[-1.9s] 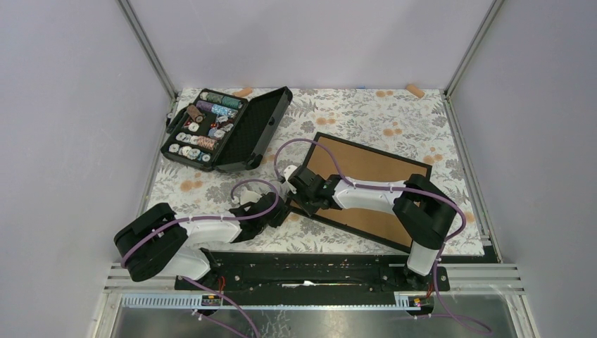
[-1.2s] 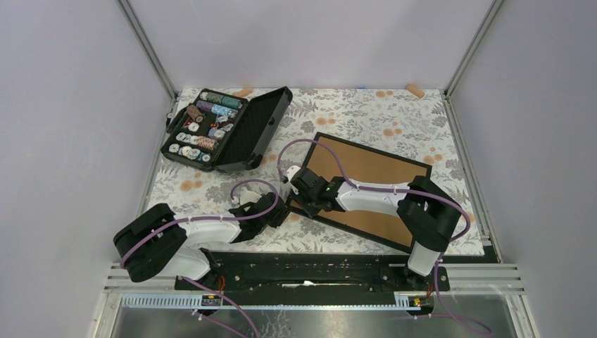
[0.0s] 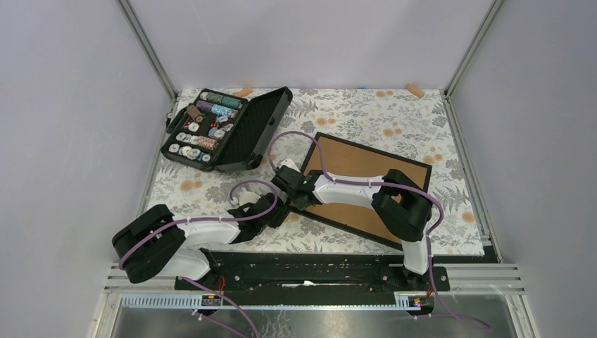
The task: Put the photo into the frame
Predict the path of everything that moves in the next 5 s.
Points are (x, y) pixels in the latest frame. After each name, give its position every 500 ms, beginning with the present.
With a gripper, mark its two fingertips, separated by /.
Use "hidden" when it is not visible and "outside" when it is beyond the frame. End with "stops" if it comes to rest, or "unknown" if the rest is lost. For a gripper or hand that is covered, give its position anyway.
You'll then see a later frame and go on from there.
robot's left gripper: (288, 210)/(289, 208) (284, 214)/(288, 210) (275, 201)/(296, 198) (294, 178)/(321, 183) (283, 187)/(307, 191) (295, 196)/(318, 198) (310, 226)/(332, 229) (295, 216)/(313, 216) (295, 216)/(299, 214) (300, 217)/(307, 215) (300, 217)/(306, 215)
robot's right gripper: (304, 201)/(308, 199) (313, 204)/(334, 194) (359, 185)/(384, 191) (420, 178)/(439, 197) (421, 183)/(439, 201) (410, 177)/(429, 194) (402, 153)/(421, 165) (378, 152)/(403, 157) (314, 204)/(338, 204) (314, 216)/(322, 215) (309, 217)/(317, 215)

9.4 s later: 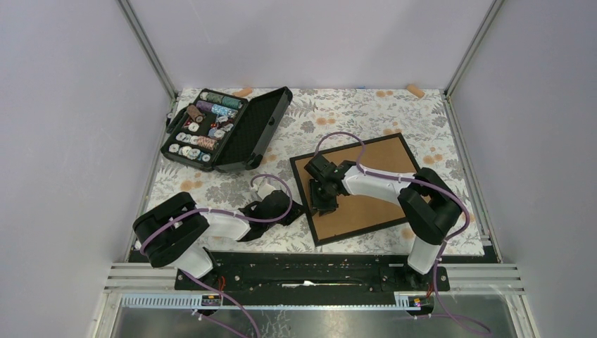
robot's right gripper: (312, 214)/(320, 214) (312, 214)/(320, 214) (314, 215)/(321, 214) (316, 214)/(321, 214) (316, 214)/(318, 214) (316, 213)/(317, 213) (317, 213)/(318, 213) (317, 213)/(317, 213) (319, 212)/(319, 212) (330, 213)/(330, 213) (325, 216)/(339, 214)

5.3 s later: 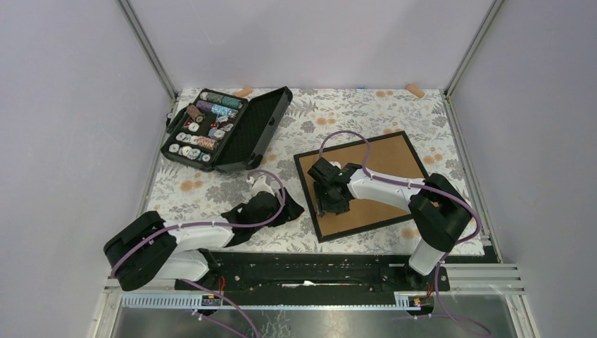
robot's left gripper: (286, 214)/(303, 209) (303, 210)/(313, 206) (302, 211)/(311, 207) (304, 210)/(308, 208) (305, 209)/(308, 208) (306, 209)/(308, 208) (306, 209)/(308, 208) (306, 209)/(307, 208) (284, 218)/(296, 215) (261, 216)/(283, 214) (266, 218)/(288, 215)
robot's right gripper: (321, 214)/(335, 213) (319, 212)/(330, 211) (317, 212)/(328, 211) (317, 213)/(328, 212) (317, 213)/(328, 212) (317, 214)/(328, 212) (319, 215)/(329, 213) (323, 214)/(324, 214) (319, 213)/(330, 211) (304, 193)/(312, 191) (324, 209)/(324, 209)

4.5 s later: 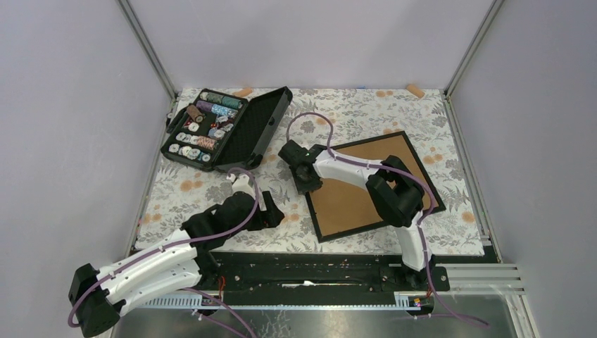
robot's left gripper: (261, 217)/(283, 214) (267, 218)/(288, 215) (282, 212)/(299, 207) (297, 203)/(305, 198) (300, 201)/(307, 197) (303, 199)/(307, 197) stops
robot's right gripper: (304, 193)/(311, 191) (325, 210)/(325, 210) (320, 207)/(334, 201) (317, 204)/(320, 203) (314, 203)/(317, 202) (316, 201)/(316, 201) (317, 202)/(317, 202) (317, 202)/(317, 202) (318, 201)/(318, 201) (319, 201)/(319, 201) (318, 198)/(326, 196)

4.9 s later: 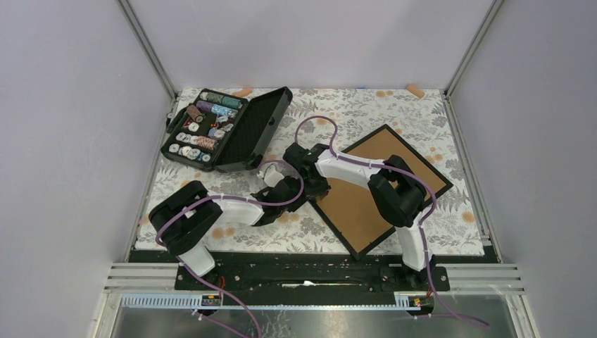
robot's left gripper: (304, 198)/(306, 196) (292, 205)/(299, 202) (279, 195)/(299, 195) (287, 207)/(307, 208) (298, 214)/(306, 211) (307, 201)/(314, 197) stops
robot's right gripper: (318, 200)/(323, 198) (338, 194)/(363, 191) (351, 199)/(378, 204) (330, 197)/(353, 198) (321, 195)/(330, 193) (321, 198)/(327, 197) (318, 199)/(324, 198) stops

